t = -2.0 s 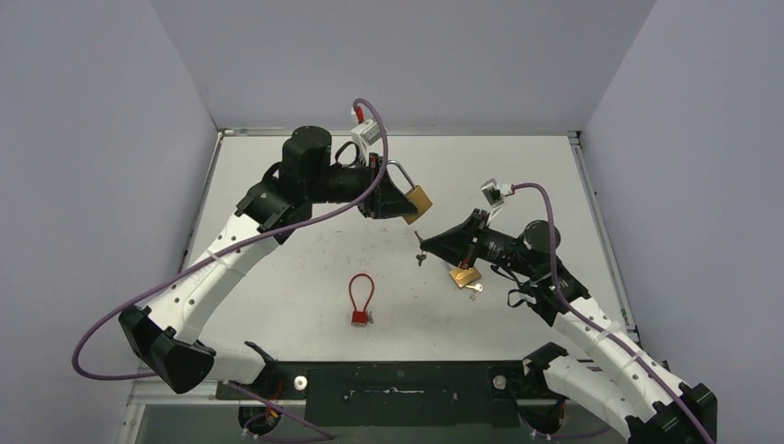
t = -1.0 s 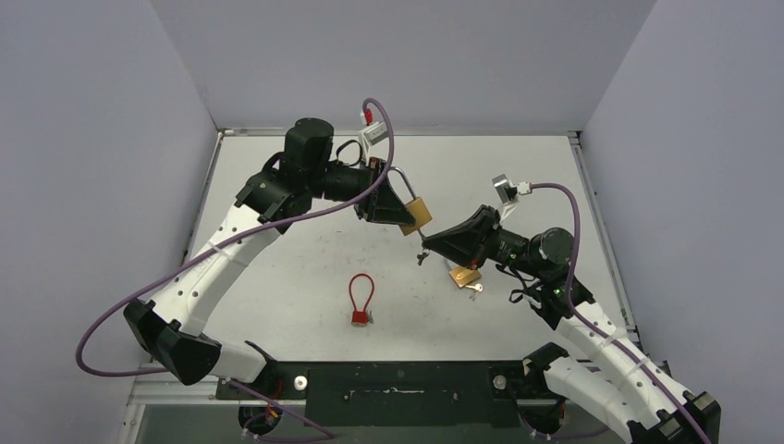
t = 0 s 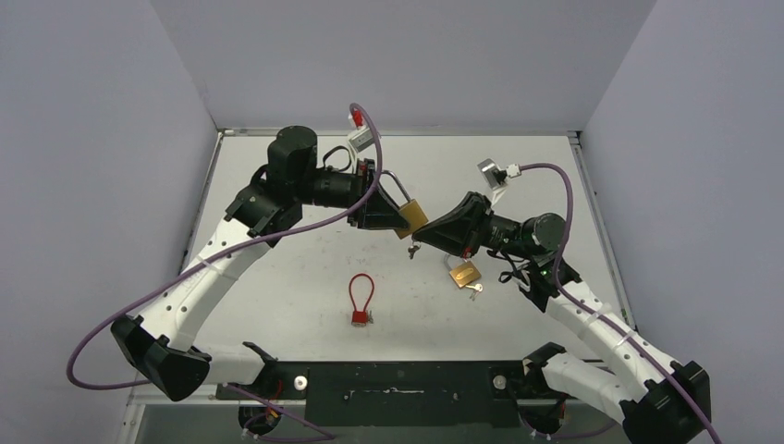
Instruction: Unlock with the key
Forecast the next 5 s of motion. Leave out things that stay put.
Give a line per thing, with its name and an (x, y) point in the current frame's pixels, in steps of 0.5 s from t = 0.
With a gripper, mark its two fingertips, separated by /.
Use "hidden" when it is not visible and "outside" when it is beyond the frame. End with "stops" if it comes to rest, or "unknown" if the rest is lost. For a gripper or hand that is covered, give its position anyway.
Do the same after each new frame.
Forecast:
brass padlock with long shackle: (403, 207) (399, 200) (403, 195) (404, 196) (405, 204) (408, 211) (408, 212) (408, 213) (408, 213) (408, 215) (405, 236)
silver keys on a ring: (414, 244) (413, 236) (422, 230) (425, 228) (425, 236) (426, 250) (423, 246) (426, 244) (425, 247) (426, 247) (428, 254)
robot's left gripper: (410, 221)/(411, 224) (407, 210)/(408, 214) (415, 202)/(415, 208) (416, 203)/(417, 208) (414, 216)/(415, 222) (418, 221)/(418, 226) (417, 222)/(418, 227) (418, 224)/(418, 229) (418, 223)/(419, 227) (404, 199)/(412, 221) (363, 191)/(385, 197)
robot's right gripper: (415, 232)/(415, 230) (412, 222)/(411, 221) (423, 212)/(420, 213) (433, 203)/(426, 204) (440, 220)/(452, 201) (407, 227)/(411, 208) (412, 218)/(413, 204) (411, 217)/(412, 208) (410, 216)/(411, 211) (411, 217)/(412, 212) (411, 234)/(413, 229)

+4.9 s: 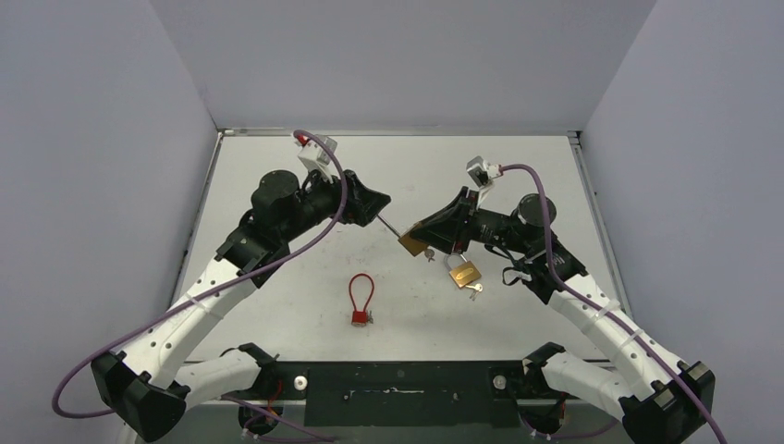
brass padlock with long shackle: (405, 235) (400, 239) (395, 243) (402, 235) (410, 227) (415, 221) stops
silver keys on a ring: (429, 254) (421, 256) (411, 256) (414, 248) (418, 242) stops
silver keys on a ring: (473, 289) (473, 289) (473, 289) (473, 289) (473, 289) (473, 289) (473, 289) (474, 290) (484, 321) (497, 354) (500, 359)
robot's left gripper: (363, 188)/(388, 196) (333, 197)/(363, 201) (306, 206)/(338, 206) (316, 217)/(346, 219) (314, 214)/(352, 220) (303, 211)/(341, 214) (303, 214)/(339, 215) (309, 215)/(342, 216) (309, 215)/(343, 215) (311, 215)/(344, 216) (320, 217)/(350, 219)
robot's right gripper: (410, 231)/(412, 226) (411, 231)/(414, 227) (397, 234)/(402, 234) (411, 227)/(415, 229) (416, 213)/(423, 217) (432, 206)/(456, 211) (456, 269)/(488, 268) (468, 288)/(486, 288) (465, 285)/(485, 284) (472, 283)/(476, 283) (477, 289)/(500, 295)

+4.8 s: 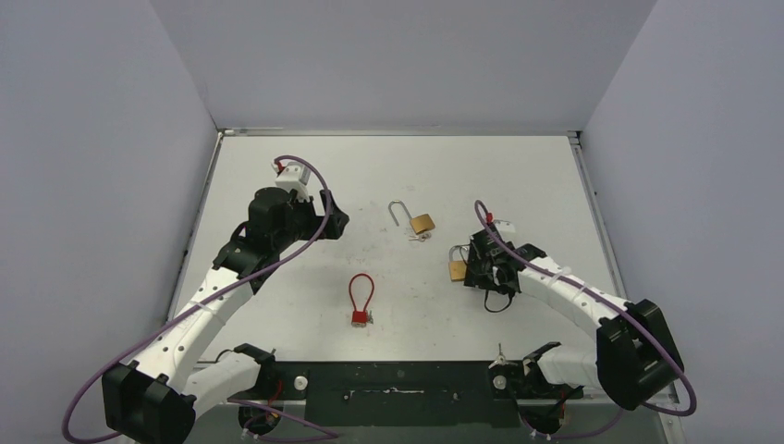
silver keys on a ring: (500, 359) (500, 359) (500, 359) (500, 359) (498, 352) (491, 331) (489, 323) (485, 320) (463, 284) (432, 262) (412, 258)
robot's left gripper: (315, 215)/(347, 216) (337, 234)/(365, 238) (339, 238)/(367, 242) (338, 239)/(367, 242) (338, 240)/(366, 243) (338, 240)/(366, 243) (338, 241)/(366, 244) (338, 241)/(366, 244) (339, 238)/(367, 239) (372, 235)/(392, 234) (401, 243)/(416, 241)
robot's right gripper: (472, 283)/(493, 286) (486, 321)/(510, 331) (490, 354)/(511, 366) (489, 360)/(503, 369) (496, 357)/(500, 360) (486, 324)/(489, 326) (482, 320)/(493, 327) (484, 319)/(488, 321) (466, 289)/(468, 290) (435, 256)/(437, 257) (410, 255)/(411, 257)

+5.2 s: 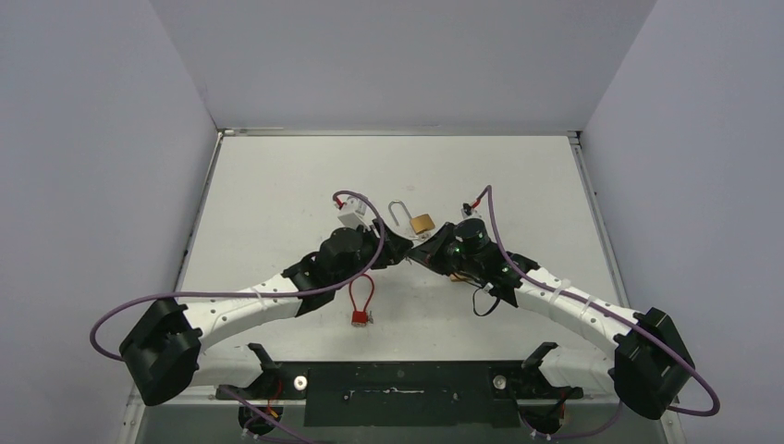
silver keys on a ring: (409, 258) (410, 245) (410, 233) (409, 244) (408, 250) (406, 247) stops
robot's left gripper: (397, 243)/(410, 241) (401, 239)/(403, 239) (406, 217)/(408, 218) (407, 228)/(408, 231) (408, 233)/(409, 235) (408, 232)/(409, 234) (404, 219)/(406, 226) (401, 215)/(403, 221) (406, 225)/(406, 227) stops
robot's right gripper: (409, 253)/(410, 255) (404, 248)/(408, 251) (414, 224)/(431, 225) (417, 241)/(426, 222) (411, 243)/(414, 230) (407, 241)/(408, 237) (407, 236)/(408, 233) (407, 235)/(408, 232) stops

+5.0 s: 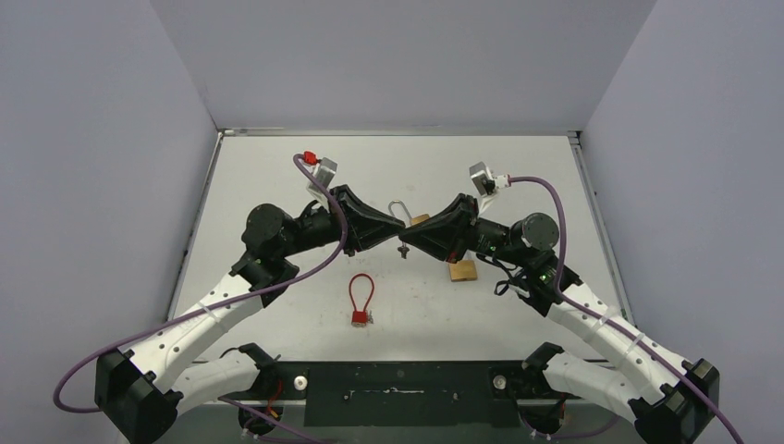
brass padlock with short shackle: (462, 266) (462, 266) (462, 266) (462, 266) (444, 269) (421, 273) (400, 276) stops
silver keys on a ring: (403, 244) (407, 243) (439, 249) (490, 266) (502, 274) (501, 279) (499, 283) (495, 283) stops
robot's left gripper: (405, 223)/(405, 225) (390, 203)/(401, 215) (383, 213)/(407, 216) (444, 244)/(464, 246) (466, 250)/(478, 251) (462, 256)/(465, 257) (407, 267)/(413, 269) (404, 264)/(410, 265) (408, 262)/(410, 263) (413, 262)/(416, 263) (401, 267)/(403, 267)
robot's right gripper: (402, 233)/(402, 230) (407, 233)/(407, 231) (438, 227)/(440, 226) (501, 255)/(504, 256) (507, 274)/(509, 276) (507, 275)/(509, 276) (505, 276)/(507, 277) (501, 274)/(504, 276) stops

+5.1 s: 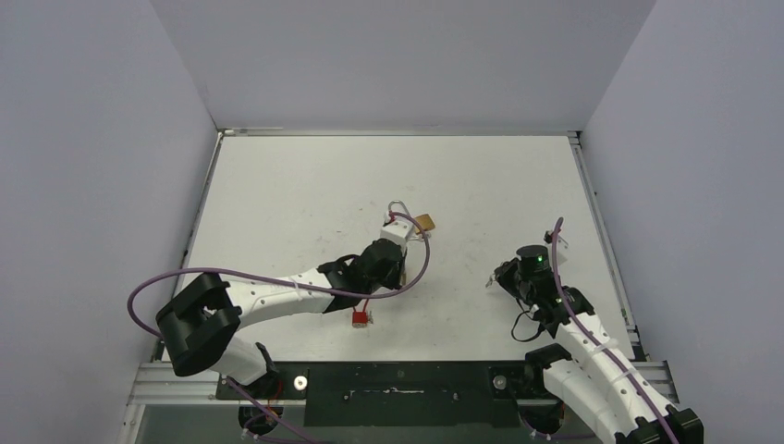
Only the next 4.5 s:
brass padlock with short shackle: (394, 274) hidden hidden hidden hidden (410, 227) (408, 205) (407, 215) stops
silver keys on a ring: (491, 278) (490, 278) (489, 278) (487, 276) (484, 272) (446, 254) (429, 264) (425, 258) stops
robot's left gripper: (401, 266)/(403, 267) (380, 258)/(408, 263) (398, 268)/(407, 270) (400, 267)/(411, 269) (403, 269)/(408, 270) (416, 234)/(420, 236) (407, 226)/(409, 226) (406, 227)/(406, 228) stops
robot's right gripper: (497, 271)/(499, 273) (495, 270)/(497, 272) (495, 270)/(497, 272) (492, 267)/(494, 269) (488, 265)/(490, 266) (448, 248)/(449, 247) (431, 260)/(431, 258) (426, 251)/(426, 250) (423, 247)/(424, 246) (421, 247)/(421, 245)

